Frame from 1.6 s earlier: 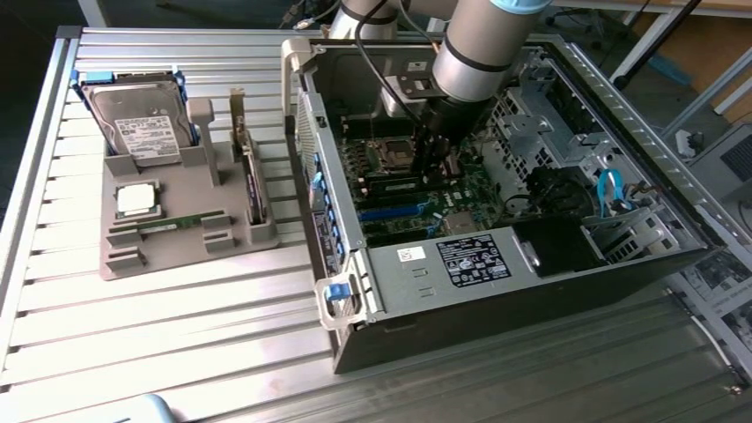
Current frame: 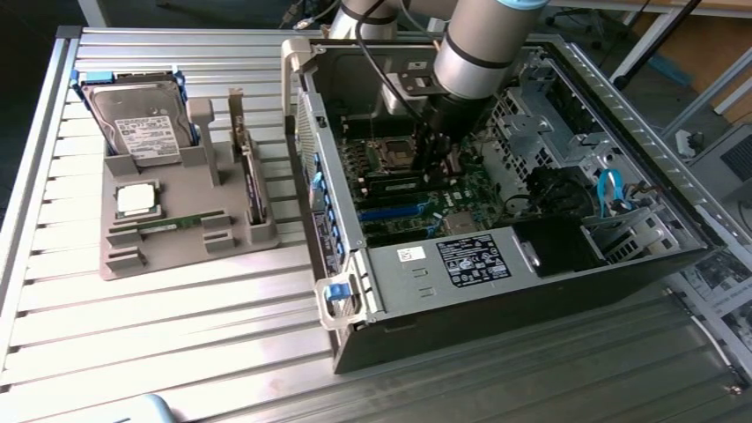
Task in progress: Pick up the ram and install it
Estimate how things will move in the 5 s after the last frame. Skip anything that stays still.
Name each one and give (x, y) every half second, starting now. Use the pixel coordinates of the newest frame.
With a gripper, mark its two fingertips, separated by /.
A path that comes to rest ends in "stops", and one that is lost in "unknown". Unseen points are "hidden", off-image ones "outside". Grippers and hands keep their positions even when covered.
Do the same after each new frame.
gripper: (416, 171)/(422, 186) (416, 170)/(422, 185) (418, 173)/(420, 180) (420, 175)/(420, 175) (420, 173)/(420, 173) (421, 172)/(421, 172) (422, 171)/(422, 171) (423, 170)/(423, 170) stops

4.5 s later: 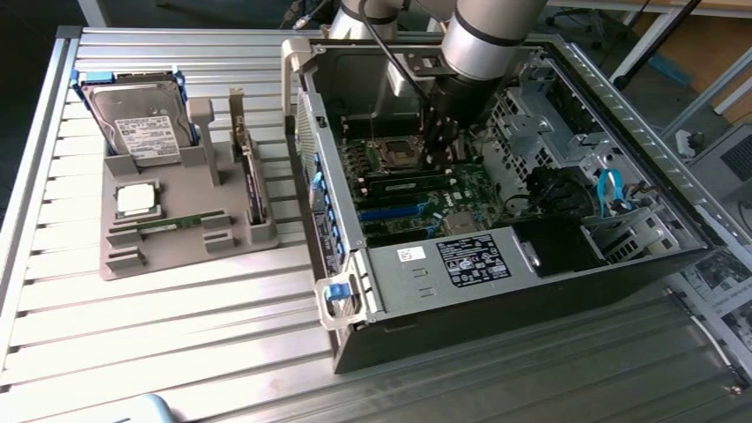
gripper: (424, 167)/(424, 167) (424, 165)/(424, 166) (425, 164)/(425, 164) (425, 163)/(425, 163) (426, 161)/(426, 162) (427, 159)/(427, 160) (428, 157)/(428, 157) (429, 154)/(429, 154) (430, 153)/(430, 153) stops

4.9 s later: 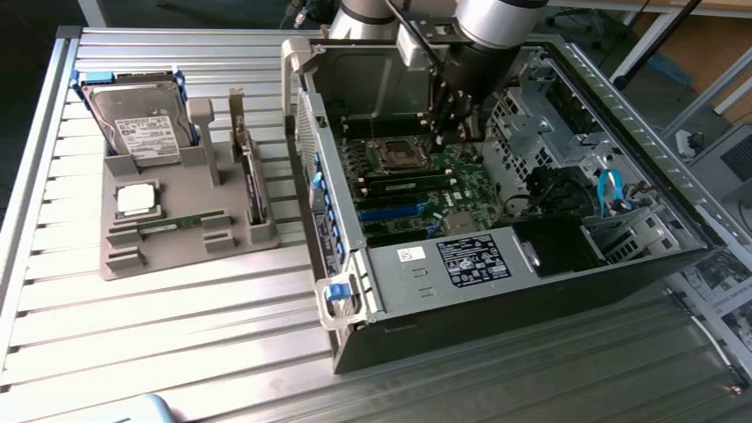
gripper: (432, 149)/(433, 149) (433, 147)/(434, 147) (435, 144)/(435, 145) (436, 141)/(436, 141) (438, 138)/(438, 138) (438, 137)/(438, 137) (438, 137)/(438, 137) (443, 137)/(443, 137) (449, 136)/(449, 137) (456, 136)/(456, 136) (460, 135)/(461, 136)

